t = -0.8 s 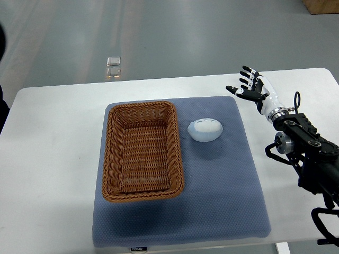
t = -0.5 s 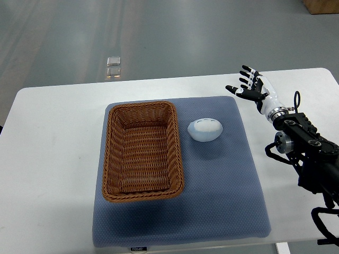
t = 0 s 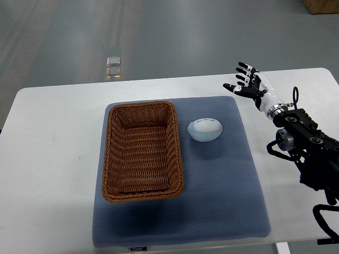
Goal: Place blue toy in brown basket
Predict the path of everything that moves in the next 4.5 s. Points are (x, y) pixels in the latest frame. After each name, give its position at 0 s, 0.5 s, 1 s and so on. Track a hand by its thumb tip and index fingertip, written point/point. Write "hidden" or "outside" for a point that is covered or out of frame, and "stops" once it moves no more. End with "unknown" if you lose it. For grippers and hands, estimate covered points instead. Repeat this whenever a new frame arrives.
light blue plush toy: (205, 130) (205, 130) (205, 130) (205, 130) (204, 131) (201, 110) (177, 102) (142, 123) (146, 137) (144, 137)
white and black robot hand: (224, 85)/(239, 63) (216, 86)/(221, 55) (213, 114)/(197, 81) (211, 140)/(186, 112) (208, 144)/(185, 123) (201, 120)/(186, 101) (176, 111)/(164, 94) (146, 128)/(125, 106) (160, 107)/(145, 74) (192, 84)/(198, 55)

